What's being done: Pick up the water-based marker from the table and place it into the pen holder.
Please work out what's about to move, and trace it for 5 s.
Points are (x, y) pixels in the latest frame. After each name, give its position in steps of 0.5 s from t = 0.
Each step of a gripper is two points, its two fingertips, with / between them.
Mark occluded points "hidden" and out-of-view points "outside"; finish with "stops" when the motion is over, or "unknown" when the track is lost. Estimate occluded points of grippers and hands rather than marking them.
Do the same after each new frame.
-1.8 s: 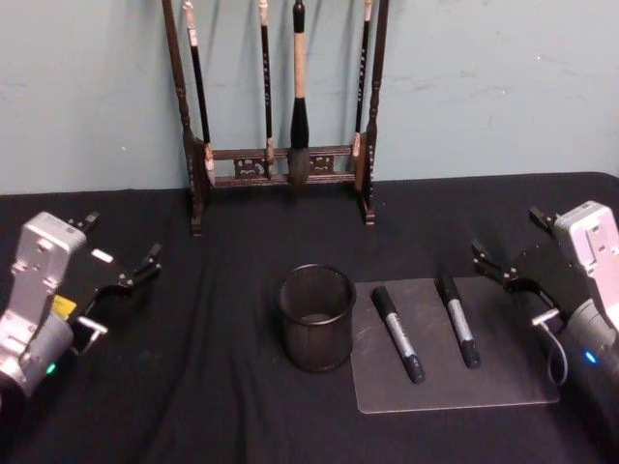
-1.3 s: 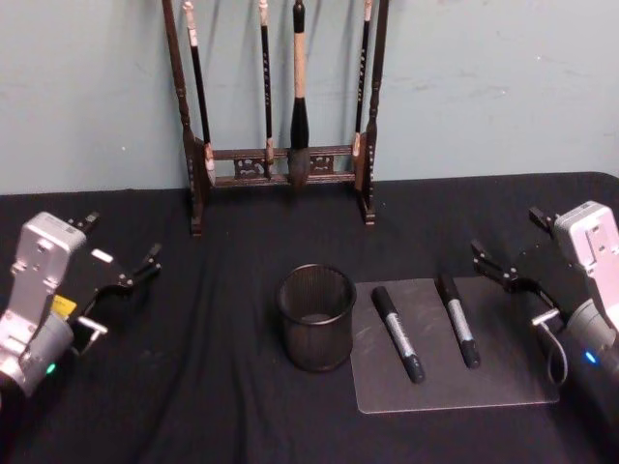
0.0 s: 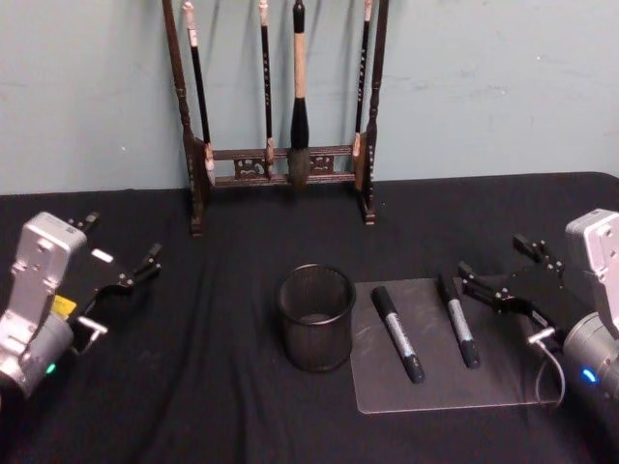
black marker with white label: (458, 320) (458, 320) (458, 320) (458, 320) (458, 320) (458, 320) (458, 320) (458, 320) (459, 318) (459, 312) (459, 303)
robot's right gripper: (464, 269)/(517, 242) (447, 292)/(495, 264) (440, 306)/(487, 281) (438, 315)/(484, 290) (436, 321)/(482, 295) (435, 323)/(481, 297) (435, 324)/(480, 298) (439, 320)/(475, 300) (451, 314)/(465, 306) (454, 313)/(463, 308) (453, 303)/(462, 297)

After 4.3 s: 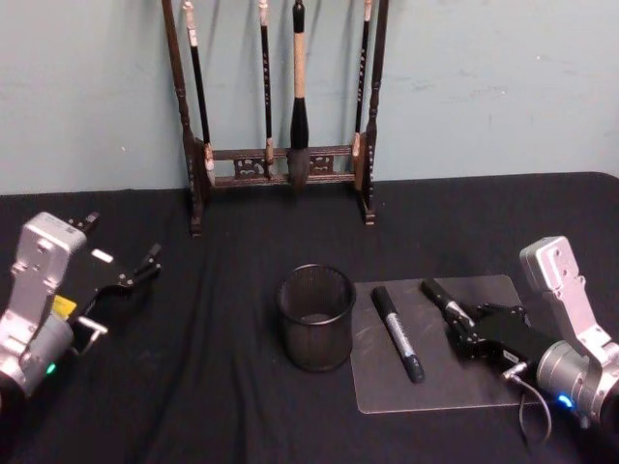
black marker with white label: (459, 316) (459, 306) (459, 297) (456, 283) (448, 268) (424, 250) (396, 237) (362, 231) (330, 228) (302, 232) (288, 239)
robot's right gripper: (454, 313)/(463, 308) (453, 308)/(462, 302) (452, 293)/(462, 288) (450, 279)/(459, 273) (444, 263)/(454, 256) (422, 246)/(431, 239) (386, 238)/(395, 230) (355, 227)/(364, 219) (322, 228)/(331, 220) (294, 234)/(302, 226) (283, 236)/(291, 227)

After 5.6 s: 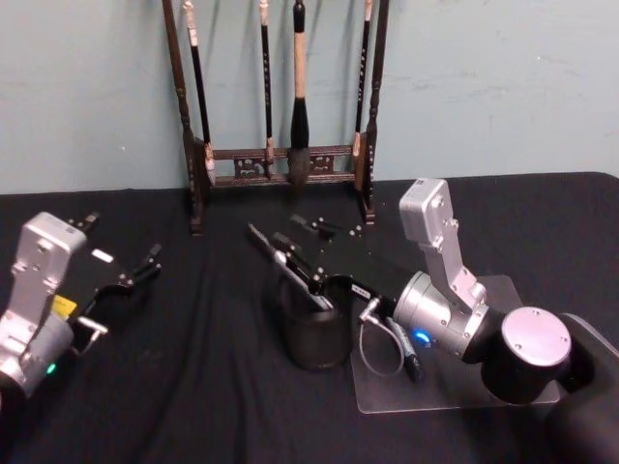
black marker with white label: (290, 272) (314, 322) (313, 321) stops
robot's right gripper: (280, 237)/(294, 223) (270, 247)/(303, 213) (267, 252)/(307, 210) (274, 250)/(315, 208) (307, 238)/(351, 201) (344, 234)/(392, 200) (371, 239)/(422, 209) (375, 253)/(424, 227) (371, 274)/(418, 247) (369, 293)/(416, 265) (367, 306)/(413, 279)

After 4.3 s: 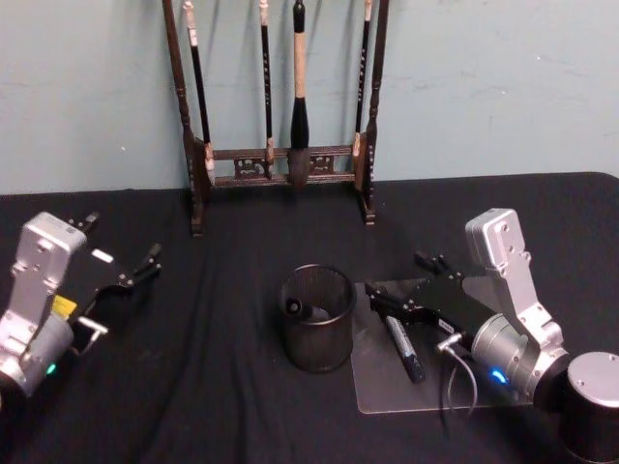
black marker with white label: (399, 334) (399, 334) (399, 334) (399, 334) (399, 334) (399, 334) (399, 334) (401, 330) (402, 326) (403, 319) (404, 306)
robot's right gripper: (370, 285)/(417, 257) (368, 303)/(413, 276) (366, 311)/(411, 284) (366, 315)/(411, 288) (365, 320)/(409, 292) (364, 321)/(408, 293) (371, 316)/(400, 297) (381, 310)/(393, 303) (382, 310)/(393, 303) (381, 303)/(392, 296) (380, 288)/(391, 281)

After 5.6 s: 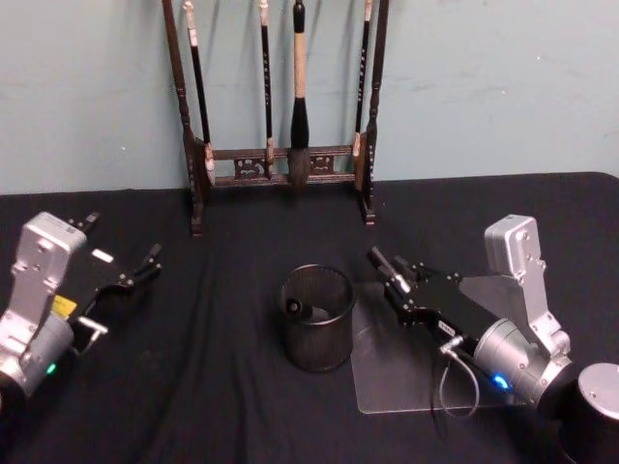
black marker with white label: (406, 290) (409, 278) (404, 265) (390, 250) (369, 238) (350, 232) (337, 233) (325, 237) (315, 239) (314, 237) (313, 288)
robot's right gripper: (383, 272)/(395, 265) (387, 258)/(399, 252) (387, 245)/(400, 238) (370, 232)/(382, 225) (343, 217)/(355, 210) (322, 212)/(333, 204) (308, 211)/(319, 202) (295, 216)/(306, 207) (288, 219)/(299, 210) (286, 215)/(297, 206) (283, 218)/(300, 203)

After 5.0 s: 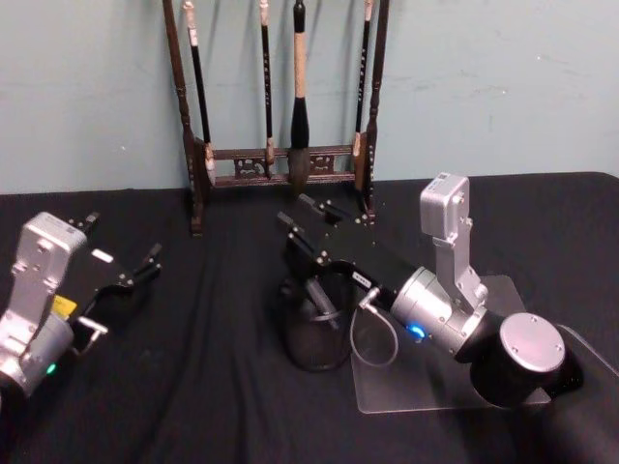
robot's right gripper: (283, 218)/(300, 203) (273, 226)/(310, 195) (270, 230)/(313, 193) (285, 227)/(329, 192) (321, 220)/(368, 191) (362, 229)/(411, 203) (373, 255)/(421, 230) (376, 266)/(424, 242) stops

